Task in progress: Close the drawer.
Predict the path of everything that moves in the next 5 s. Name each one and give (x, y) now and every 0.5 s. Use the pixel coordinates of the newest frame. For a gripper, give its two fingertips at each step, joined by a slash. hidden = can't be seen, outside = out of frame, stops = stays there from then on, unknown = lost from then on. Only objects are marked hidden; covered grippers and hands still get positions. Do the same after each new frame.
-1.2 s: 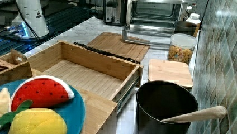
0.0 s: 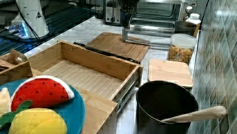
wooden drawer with black handle: (84, 74) (84, 74) (84, 74) (84, 74) (75, 82) (63, 92) (53, 101) (46, 107) (41, 110) stops
black robot gripper: (125, 27)/(127, 28) (120, 42)/(122, 43) (115, 49)/(118, 50) (112, 54)/(114, 55) (103, 61)/(106, 62) (94, 68)/(97, 69) (86, 75)/(89, 75) (79, 80)/(82, 81) (74, 84)/(78, 85) stops

